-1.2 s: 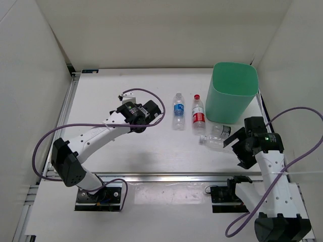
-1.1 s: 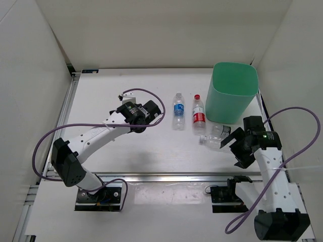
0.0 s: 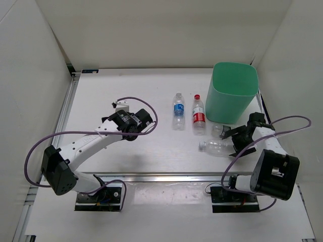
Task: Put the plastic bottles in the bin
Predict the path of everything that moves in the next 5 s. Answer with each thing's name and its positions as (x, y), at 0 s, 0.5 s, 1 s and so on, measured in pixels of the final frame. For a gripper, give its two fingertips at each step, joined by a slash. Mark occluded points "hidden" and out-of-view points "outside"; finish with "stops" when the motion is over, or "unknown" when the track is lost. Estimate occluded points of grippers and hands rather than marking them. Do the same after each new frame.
clear unlabeled bottle with white cap: (217, 147) (220, 148) (250, 85) (237, 78) (220, 80) hidden hidden hidden hidden hidden hidden
small bottle with black label: (227, 132) (227, 132) (227, 132) (227, 132) (227, 132) (226, 131) (226, 131) (225, 126) (234, 95) (245, 67) (225, 87)
robot's left gripper: (106, 135)/(125, 131) (107, 135)/(125, 132) (108, 136)/(126, 133) (107, 136)/(125, 133) (107, 135)/(125, 133) (106, 137)/(123, 136) (106, 137)/(123, 136) (106, 134)/(122, 133) (116, 121)/(133, 118) (140, 113)/(158, 110) (163, 107)/(178, 103)
robot's right gripper: (223, 139)/(230, 154) (227, 140)/(231, 151) (263, 75)/(269, 88) (259, 57)/(271, 72) (255, 114)/(255, 133) (236, 126)/(233, 143) (227, 120)/(227, 135) (222, 129)/(223, 139) (231, 89)/(235, 101) (247, 61)/(251, 75) (240, 67)/(249, 83)

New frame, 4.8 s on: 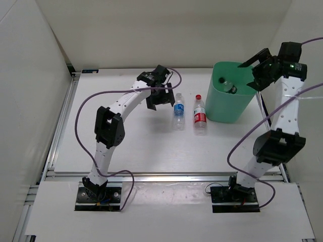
small bottle with black label: (228, 86) (221, 89) hidden hidden hidden hidden hidden hidden hidden hidden hidden
bottle with blue label: (179, 111) (179, 111) (179, 98) (189, 52) (223, 49) (236, 80) (240, 88) stops
bottle with red label: (200, 115) (200, 115) (200, 115) (200, 115) (200, 115) (200, 115) (200, 115) (200, 115) (200, 115) (199, 111) (188, 67)
robot's left gripper: (156, 109)/(172, 105) (169, 106)/(184, 104) (172, 115)/(183, 113) (185, 52)/(194, 47) (225, 61)/(235, 60) (208, 69)/(223, 68) (178, 94)/(190, 90) (184, 109)/(195, 103) (191, 114)/(202, 108) (197, 118)/(203, 115) (181, 88)/(187, 84)
robot's right gripper: (239, 66)/(248, 83) (236, 77)/(245, 93) (235, 82)/(245, 98) (238, 87)/(248, 103) (245, 92)/(257, 108) (242, 97)/(254, 112) (240, 95)/(251, 109) (238, 97)/(251, 111) stops

